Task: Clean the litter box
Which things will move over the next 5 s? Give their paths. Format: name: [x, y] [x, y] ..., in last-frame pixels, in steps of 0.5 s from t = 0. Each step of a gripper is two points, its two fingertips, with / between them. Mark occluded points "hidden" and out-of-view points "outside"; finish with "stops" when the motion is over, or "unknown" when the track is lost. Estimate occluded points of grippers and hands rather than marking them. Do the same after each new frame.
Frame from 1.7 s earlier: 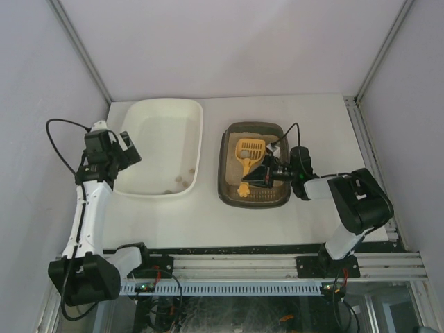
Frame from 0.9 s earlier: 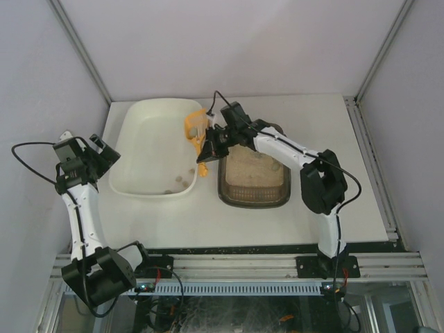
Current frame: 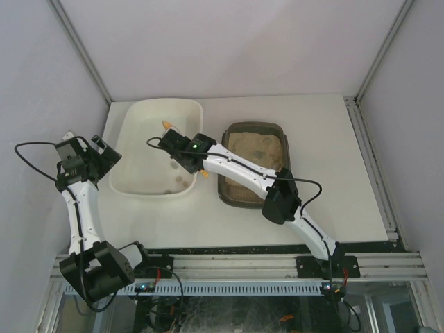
orange slotted litter scoop: [184, 147] [185, 148] [194, 144] [217, 146] [235, 151] [246, 149] [250, 147] [274, 145] [290, 147] [286, 153] [274, 156]
brown litter box with sand: [254, 165] [254, 165] [254, 165] [254, 165] [254, 165] [254, 165] [254, 165] [254, 165] [252, 166] [247, 168] [245, 167]
grey litter clump: [174, 164] [159, 183] [153, 191] [153, 191] [153, 191] [153, 191] [153, 191] hidden hidden hidden [150, 191]
grey litter clump: [257, 155] [257, 155] hidden hidden hidden hidden hidden [257, 155] [257, 155] [251, 157] [240, 156]
robot's left gripper: [102, 173]/[119, 155] [105, 171]/[123, 154] [110, 166]/[131, 153] [129, 145]/[151, 140] [138, 143]/[160, 141] [138, 143]/[161, 141] [168, 120]/[187, 124] [216, 120]/[231, 132] [227, 128]/[235, 135] [222, 135]/[224, 136] [205, 145]/[208, 145]
robot's right gripper: [198, 164]/[199, 163] [199, 164]/[199, 163] [201, 162]/[201, 162] [217, 172]/[217, 173] [224, 157]/[224, 158] [233, 153]/[233, 153] [236, 157]/[236, 157] [254, 163]/[254, 163] [272, 169]/[272, 170] [269, 173]/[269, 173] [262, 179]/[263, 180]

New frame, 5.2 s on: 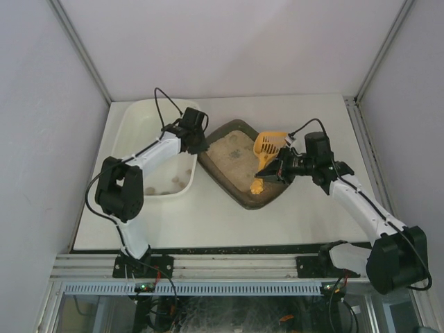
orange slotted litter scoop: [266, 155] [255, 165] [254, 168] [253, 171] [251, 170] [253, 170] [256, 179] [259, 182] [271, 182] [266, 179] [255, 171]
brown litter box with sand: [246, 164] [258, 182] stops
grey litter clump: [234, 154] [243, 161] [244, 161] [245, 161] [244, 160] [246, 163] [250, 172] [252, 173] [264, 176] [261, 175] [250, 167]
robot's left gripper: [203, 152]/[207, 151] [213, 170]/[217, 168] [215, 172]/[219, 170] [215, 172]/[218, 171] [215, 172]/[218, 171] [214, 172]/[218, 170] [211, 172]/[221, 167] [206, 167]/[225, 157] [206, 164]/[225, 155] [206, 164]/[225, 155] [197, 157]/[217, 148]
robot's right gripper: [256, 177]/[256, 178] [251, 184]/[252, 185] [255, 195]/[255, 196] [249, 191]/[250, 192] [238, 184]/[239, 184] [248, 191]/[248, 191] [251, 202]/[252, 202] [253, 208]/[254, 208] [260, 207]/[261, 207] [258, 204]/[259, 204] [254, 206]/[254, 206]

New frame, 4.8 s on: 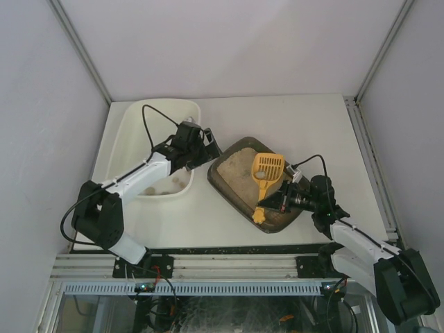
orange slotted litter scoop: [266, 179] [234, 153] [204, 135] [187, 155] [192, 155] [228, 143] [278, 169] [292, 174] [289, 175] [278, 179] [267, 187]
brown litter box with sand: [259, 185] [259, 185] [259, 185] [259, 185] [259, 185] [259, 185] [259, 185] [259, 185] [255, 186] [251, 188] [249, 191]
grey litter clump: [260, 175] [227, 151] [201, 131] hidden hidden [160, 187] [159, 188] hidden hidden hidden [159, 188]
grey litter clump: hidden hidden [271, 170] [271, 170] hidden hidden hidden [271, 170] [266, 172] [259, 172] [249, 174]
robot's left gripper: [202, 163]/[221, 153] [162, 114]/[184, 106] [111, 140]/[130, 127] [86, 155]/[106, 139] [88, 158]/[110, 143] [127, 111]/[150, 116] [222, 132]/[230, 151] [233, 132]/[239, 151] [234, 148]/[235, 149] [220, 159]/[222, 160] [208, 175]/[210, 175]
robot's right gripper: [257, 204]/[257, 204] [251, 192]/[252, 192] [198, 161]/[198, 161] [190, 180]/[191, 179] [195, 175]/[196, 174] [238, 166]/[238, 166] [275, 201]/[276, 200] [285, 204]/[286, 204] [284, 205]/[285, 205] [270, 207]/[271, 207] [265, 209]/[265, 209]

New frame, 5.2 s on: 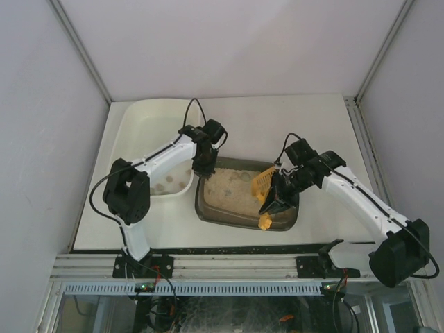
orange slotted litter scoop: [264, 191] [254, 201] [250, 198] [243, 194] [239, 192] [238, 191] [241, 192] [249, 196] [242, 194] [228, 191] [220, 189]
grey litter clump: [245, 177] [245, 177] [244, 178] [239, 176] [235, 177] [231, 180] [231, 182] [236, 182] [234, 181] [222, 181] [215, 181]
robot's right gripper: [261, 214]/[262, 215] [249, 222]/[250, 222] [243, 217]/[244, 218] [234, 208]/[235, 209] [227, 208]/[228, 208] [234, 210]/[234, 210] [232, 212]/[233, 212] [247, 217]/[247, 217] [238, 213]/[239, 214] [224, 209]/[225, 210] [214, 207]/[215, 208]

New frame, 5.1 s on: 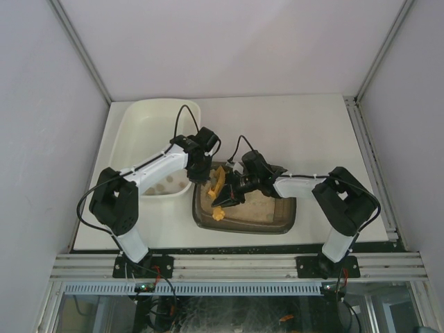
orange slotted litter scoop: [218, 189] [218, 189] [217, 190] [218, 191] [221, 191] [227, 190] [236, 190] [237, 187] [242, 188] [247, 188] [248, 186]
grey litter clump: [213, 181] [212, 182] [209, 184] [209, 186] [213, 186] [220, 186] [228, 185] [228, 181] [235, 184] [242, 187] [244, 185]
robot's left gripper: [202, 184]/[205, 184] [201, 184]/[204, 184] [199, 183]/[201, 183] [199, 179]/[201, 180] [200, 174]/[207, 175] [202, 147]/[224, 146] [182, 122]/[205, 118] [164, 126]/[187, 121] [157, 133]/[180, 127] [159, 133]/[182, 127] [162, 137]/[184, 131]
robot's right gripper: [213, 207]/[213, 207] [216, 208]/[216, 208] [224, 212]/[224, 212] [227, 217]/[227, 217] [228, 214]/[229, 214] [235, 211]/[235, 211] [244, 211]/[245, 211] [243, 211]/[244, 211] [242, 211]/[243, 211] [255, 214]/[256, 214] [256, 211]/[257, 210]

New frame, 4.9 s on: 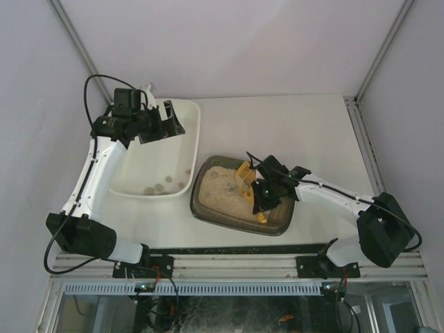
orange slotted litter scoop: [248, 187] [244, 180] [240, 181] [239, 183] [239, 185] [238, 185] [238, 185] [238, 186] [240, 188] [239, 186] [237, 183]
grey litter clump: [244, 186] [241, 178] [237, 180] [236, 182] [234, 184] [234, 185] [234, 185] [234, 186] [234, 188] [233, 186] [230, 185]
robot's left gripper: [161, 137]/[183, 131] [163, 137]/[184, 131] [176, 137]/[194, 135] [202, 148]/[212, 154] [211, 153]/[215, 167] [227, 159]/[227, 173] [236, 161]/[236, 167] [235, 169]/[235, 169] [233, 171]/[233, 171] [229, 168]/[229, 168] [227, 167]/[227, 167]
robot's right gripper: [256, 212]/[257, 212] [250, 207]/[251, 207] [248, 209]/[249, 208] [248, 212]/[249, 212] [247, 213]/[248, 213] [247, 214]/[248, 213] [247, 214]/[247, 214] [249, 214]/[250, 214] [251, 209]/[254, 208] [252, 209]/[257, 208] [249, 207]/[255, 206]

